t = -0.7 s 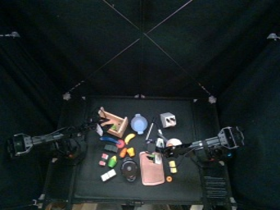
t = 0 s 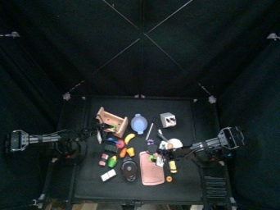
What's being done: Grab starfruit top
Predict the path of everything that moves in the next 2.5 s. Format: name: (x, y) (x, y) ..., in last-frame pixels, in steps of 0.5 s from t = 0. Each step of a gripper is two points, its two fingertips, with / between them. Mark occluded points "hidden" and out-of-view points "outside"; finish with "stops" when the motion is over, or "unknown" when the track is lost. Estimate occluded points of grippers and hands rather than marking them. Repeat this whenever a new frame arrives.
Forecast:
robot's left gripper: (113, 126)/(116, 134) (114, 139)/(114, 148) (117, 147)/(116, 156) stops

